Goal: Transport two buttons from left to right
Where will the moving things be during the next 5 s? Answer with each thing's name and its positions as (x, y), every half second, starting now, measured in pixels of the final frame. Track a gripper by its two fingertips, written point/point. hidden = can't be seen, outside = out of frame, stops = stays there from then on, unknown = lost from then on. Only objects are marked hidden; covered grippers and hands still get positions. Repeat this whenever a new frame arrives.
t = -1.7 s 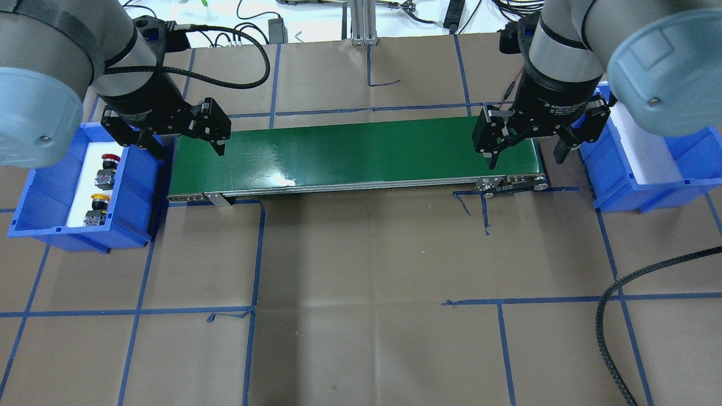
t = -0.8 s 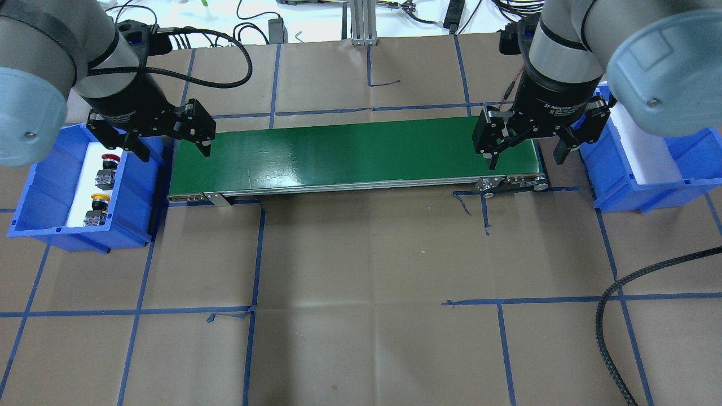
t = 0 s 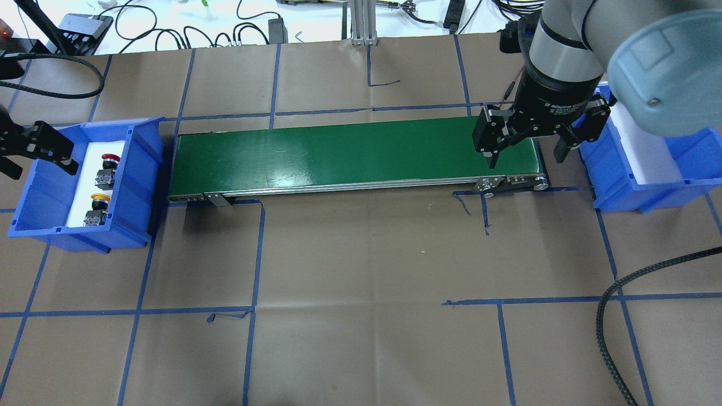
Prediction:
yellow-capped push button: (97, 209) (97, 209) (97, 209) (97, 209) (97, 209) (97, 209) (97, 209) (94, 208) (75, 189) (56, 163) (77, 139)
robot's left gripper: (22, 174)/(74, 170) outside/(44, 181) (21, 194)/(66, 192) (53, 206)/(94, 204) (67, 211)/(107, 209) (77, 217)/(115, 215) (81, 219)/(115, 217) (87, 216)/(104, 215) (68, 195)/(86, 195) (40, 173)/(60, 172) (61, 146)/(81, 145)

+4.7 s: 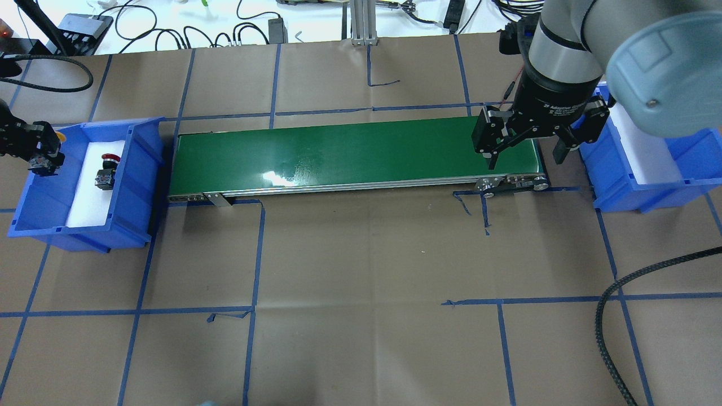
yellow-capped push button: (50, 153) (91, 131) (151, 129) (194, 139) (208, 149) (215, 155) (224, 157) (234, 158) (244, 157) (253, 157) (263, 156)
robot's left gripper: (41, 162)/(60, 161) (80, 141)/(100, 139) (148, 136)/(167, 135) (188, 145)/(206, 144) (204, 154)/(221, 153) (207, 160)/(223, 159) (190, 146)/(226, 143) (165, 120)/(210, 116) (146, 109)/(193, 106) (86, 117)/(132, 114) (26, 134)/(71, 131)

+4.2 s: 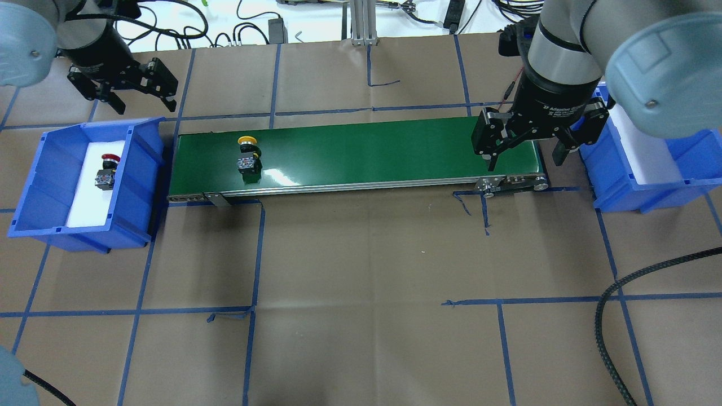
yellow-capped push button: (248, 157) (258, 156) (268, 156) (278, 155) (288, 154) (298, 153) (308, 152) (317, 151) (326, 151) (337, 150) (347, 149)
red-capped push button: (107, 171) (107, 171) (107, 171) (107, 171) (107, 171) (107, 171) (107, 171) (107, 171) (107, 170) (99, 157) (84, 142)
robot's left gripper: (123, 110)/(170, 108) (51, 123)/(97, 121) (28, 143)/(71, 140) (43, 148)/(84, 145) (63, 154)/(102, 152) (83, 169)/(120, 167) (89, 172)/(126, 171) (96, 172)/(125, 171) (101, 171)/(117, 170) (90, 158)/(107, 158) (55, 141)/(74, 141)

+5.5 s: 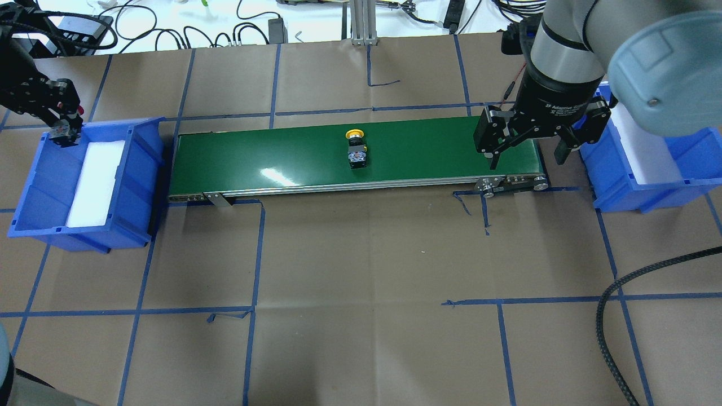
yellow-capped push button: (357, 149) (366, 148) (376, 148) (386, 147) (396, 145) (406, 145) (416, 145) (426, 144) (437, 143) (446, 143) (455, 142)
red-capped push button: (69, 125) (128, 116) (172, 130) (189, 146) (198, 154) (204, 156) (214, 157) (224, 158) (235, 157) (244, 157) (253, 157)
robot's left gripper: (57, 125)/(78, 124) (125, 115)/(145, 114) (163, 129)/(183, 129) (181, 147)/(199, 148) (190, 155)/(207, 156) (188, 153)/(211, 154) (170, 136)/(211, 138) (154, 141)/(201, 140) (164, 153)/(218, 150) (166, 155)/(221, 150) (162, 148)/(218, 143)
robot's right gripper: (493, 164)/(555, 160) (500, 158)/(562, 154) (499, 138)/(560, 134) (484, 123)/(540, 121) (482, 115)/(538, 112) (481, 116)/(536, 113) (480, 118)/(534, 116) (471, 122)/(521, 120) (460, 111)/(506, 109) (440, 113)/(483, 114) (437, 129)/(477, 130)

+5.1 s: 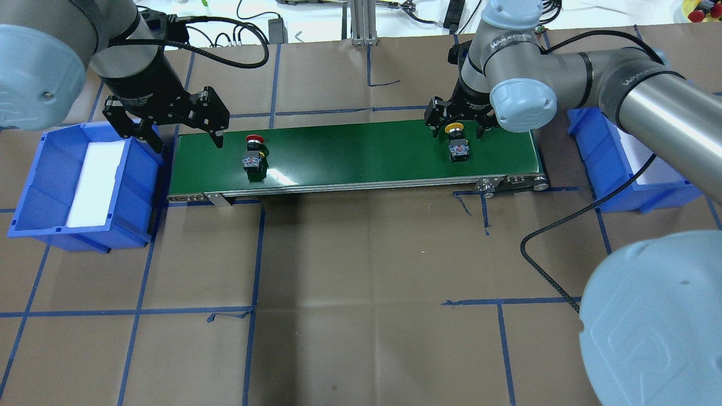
yellow-capped push button: (457, 142) (470, 141) (490, 132) (603, 96) (673, 99) (666, 133) (654, 151) (649, 160) (646, 166) stops
red-capped push button: (255, 157) (264, 155) (274, 155) (283, 155) (292, 154) (302, 153) (311, 152) (320, 151) (328, 150) (336, 149) (345, 149)
robot's right gripper: (437, 133)/(477, 134) (452, 146)/(482, 145) (477, 139)/(496, 138) (581, 93)/(603, 90) (663, 103)/(685, 101) (650, 137)/(670, 136) (639, 153)/(659, 152) (636, 163)/(656, 162) (632, 170)/(652, 169) (629, 162)/(660, 160) (651, 128)/(700, 124)

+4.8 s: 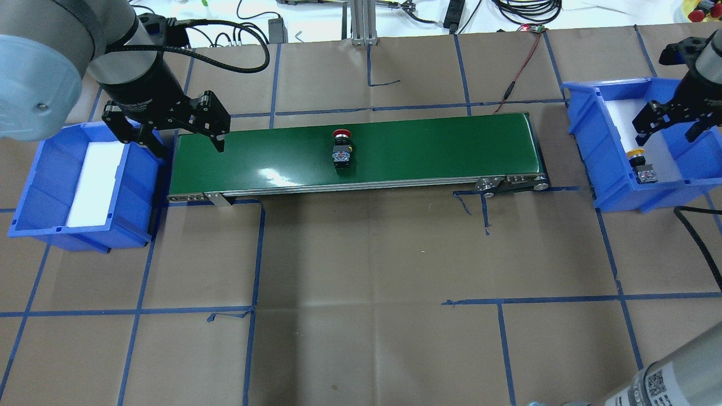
red-capped push button: (342, 149) (350, 148) (359, 147) (367, 147) (376, 147) (384, 146) (393, 145) (403, 144) (413, 144) (422, 143) (432, 143)
robot's right gripper: (640, 142)/(686, 139) (664, 101)/(718, 94) (625, 78)/(682, 71) (536, 76)/(592, 71) (511, 80)/(567, 77) (511, 84)/(566, 80) (511, 85)/(566, 81) (510, 89)/(565, 85) (496, 116)/(548, 114) (469, 126)/(515, 128) (463, 126)/(506, 128)

